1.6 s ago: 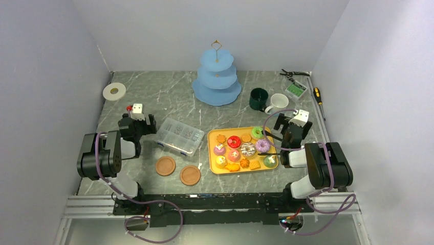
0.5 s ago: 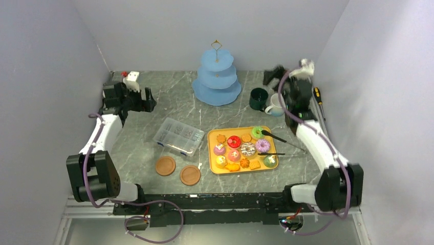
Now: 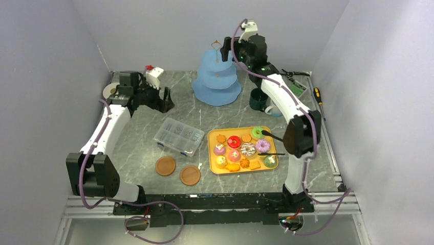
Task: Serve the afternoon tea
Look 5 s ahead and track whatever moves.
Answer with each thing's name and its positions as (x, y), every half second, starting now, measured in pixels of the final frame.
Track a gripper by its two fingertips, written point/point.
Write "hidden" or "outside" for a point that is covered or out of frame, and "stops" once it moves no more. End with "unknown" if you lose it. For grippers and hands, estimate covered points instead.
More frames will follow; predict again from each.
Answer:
blue three-tier cake stand: (217, 81) (216, 81) (215, 81) (214, 87) (213, 93) stops
black-tipped serving tongs: (281, 146) (281, 146) (281, 146) (281, 146) (281, 146) (281, 146) (281, 146) (281, 146) (281, 146) (282, 146) (276, 129)
robot's left gripper: (160, 98)/(174, 105) (170, 109)/(182, 118) (171, 110)/(184, 119) (171, 110)/(184, 119) (170, 112)/(182, 123) (173, 117)/(183, 130) (226, 118)/(230, 132) (262, 123)/(264, 136) (267, 127)/(269, 139) (269, 136)/(269, 137) (267, 131)/(267, 132)
robot's right gripper: (220, 50)/(239, 48) (210, 60)/(224, 55) (212, 54)/(213, 54) (213, 64)/(214, 64) (209, 74)/(222, 70) (233, 86)/(252, 84) (271, 93)/(291, 103) (284, 89)/(304, 101) (286, 92)/(306, 104) (287, 92)/(307, 103) (277, 88)/(297, 97)

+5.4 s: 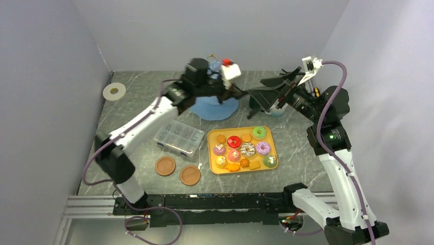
black-tipped serving tongs: (264, 99) (222, 71) (225, 69) (225, 73) (226, 76) (225, 79) (225, 80) (225, 83) (226, 86) (223, 88) (222, 88)
robot's left gripper: (241, 93)/(241, 93) (199, 78)/(199, 78) (199, 76)/(199, 76) (200, 80)/(200, 80) (200, 81)/(200, 81) (200, 81)/(200, 81) (199, 81)/(199, 81) (200, 86)/(200, 86) stops
robot's right gripper: (249, 88)/(261, 79) (244, 110)/(242, 93) (235, 91)/(230, 79) (222, 88)/(218, 74) (225, 92)/(217, 77) (226, 85)/(219, 70) (218, 82)/(213, 69) (222, 92)/(214, 75) (226, 95)/(214, 76) (224, 94)/(212, 77) (221, 96)/(211, 79)

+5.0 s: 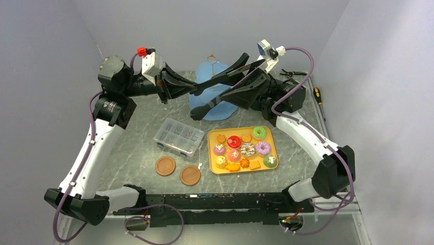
black-tipped serving tongs: (222, 88) (222, 88) (225, 87) (229, 88) (240, 104) (244, 127) (242, 134) (242, 137) (243, 133) (244, 107) (240, 104)
red donut: (234, 142) (234, 142) (234, 142) (234, 142) (234, 142) (234, 142) (234, 142) (234, 142) (235, 135) (232, 108) (229, 104)
robot's left gripper: (197, 86)/(197, 87) (198, 87)/(198, 88) (198, 88)/(198, 88) (196, 81)/(200, 98) (192, 93)/(198, 110) (185, 98)/(194, 113) (173, 98)/(186, 109) (173, 100)/(186, 112) stops
robot's right gripper: (221, 96)/(211, 79) (221, 96)/(212, 77) (217, 93)/(211, 78) (220, 93)/(218, 79) (226, 109)/(233, 97) (231, 125)/(242, 117) (229, 132)/(241, 125) (229, 134)/(241, 127) (232, 131)/(242, 126) (231, 103)/(241, 100) (228, 99)/(237, 96)

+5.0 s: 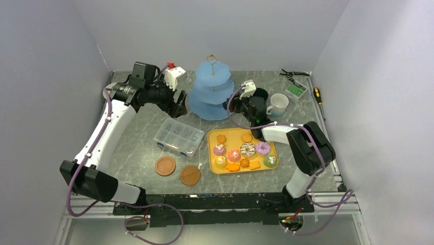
black-tipped serving tongs: (240, 104) (238, 104) (242, 107) (253, 116) (264, 126) (263, 130) (263, 127) (246, 113) (232, 111) (227, 109) (232, 107)
green donut: hidden hidden hidden (258, 133) hidden hidden (258, 129) (234, 116) (221, 113) (217, 110) (219, 108)
robot's right gripper: (227, 99)/(237, 96) (225, 99)/(237, 96) (229, 99)/(242, 95) (244, 111)/(258, 109) (256, 120)/(271, 121) (255, 125)/(270, 126) (255, 123)/(266, 123) (234, 107)/(243, 105) (216, 107)/(225, 104) (217, 103)/(225, 101) (217, 103)/(230, 100)

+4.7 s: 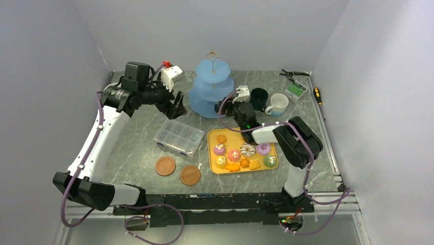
black-tipped serving tongs: (230, 107) (233, 107) (232, 119) (227, 139) (227, 142) (233, 126) (244, 98) (241, 85) (237, 82) (237, 85) (246, 100)
pink cupcake: (219, 149) (219, 149) (219, 149) (219, 149) (219, 149) (222, 131) (231, 103) (230, 89) (226, 86) stops
robot's right gripper: (219, 102)/(230, 100) (219, 105)/(233, 102) (222, 116)/(235, 111) (216, 139)/(229, 131) (217, 142)/(225, 137) (218, 134)/(226, 129) (237, 91)/(245, 89) (231, 79)/(239, 77) (228, 78)/(235, 77) (225, 80)/(237, 77) (235, 87)/(248, 84)

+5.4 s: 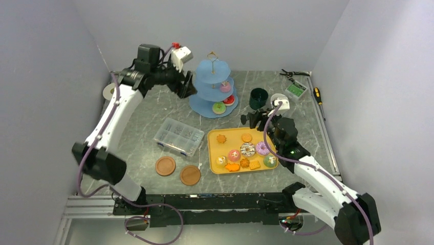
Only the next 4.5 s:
black-tipped serving tongs: (258, 118) (266, 126) (268, 133) (269, 137) (269, 139) (269, 139) (268, 140) (267, 140) (254, 130) (231, 116)
purple donut: (263, 148) (263, 148) (263, 148) (263, 148) (263, 149) (264, 149) (263, 150) (260, 145) (244, 130) (219, 114)
robot's left gripper: (186, 80)/(197, 92) (204, 63)/(212, 74) (209, 59)/(213, 67) (216, 62)/(217, 65) (216, 64)/(216, 65) (212, 65)/(214, 66) (204, 58)/(217, 70) (195, 51)/(209, 64) (181, 44)/(197, 56) (172, 52)/(190, 64)
robot's right gripper: (249, 112)/(262, 111) (258, 122)/(272, 122) (261, 128)/(276, 130) (263, 134)/(277, 136) (263, 134)/(277, 137) (264, 134)/(277, 136) (264, 135)/(278, 138) (262, 139)/(273, 140) (252, 120)/(263, 120) (217, 110)/(227, 107)

